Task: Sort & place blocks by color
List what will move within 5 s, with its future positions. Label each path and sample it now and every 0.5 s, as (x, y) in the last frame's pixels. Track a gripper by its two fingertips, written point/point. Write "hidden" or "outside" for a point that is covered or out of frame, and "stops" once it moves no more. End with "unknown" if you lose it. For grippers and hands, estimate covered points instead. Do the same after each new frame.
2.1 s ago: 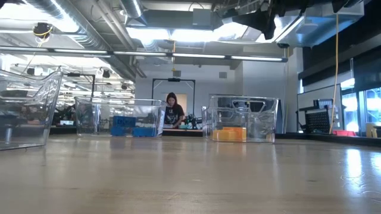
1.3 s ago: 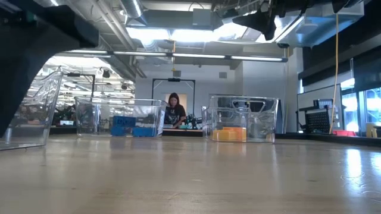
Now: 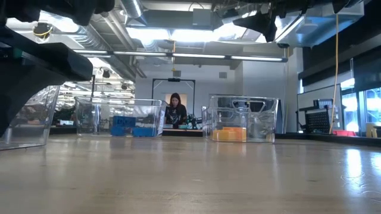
robot's right gripper: outside/(233, 23) (232, 1)/(233, 25) outside/(233, 24) outside/(232, 13) outside/(230, 2) outside/(228, 1) stops

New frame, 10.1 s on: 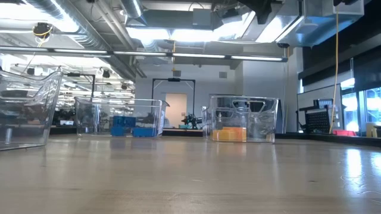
robot's left gripper: outside outside (98, 19)/(98, 19) (101, 33)/(101, 33) stops
robot's right gripper: outside outside outside outside outside outside (305, 40)/(305, 40) (302, 50)/(301, 51) stops

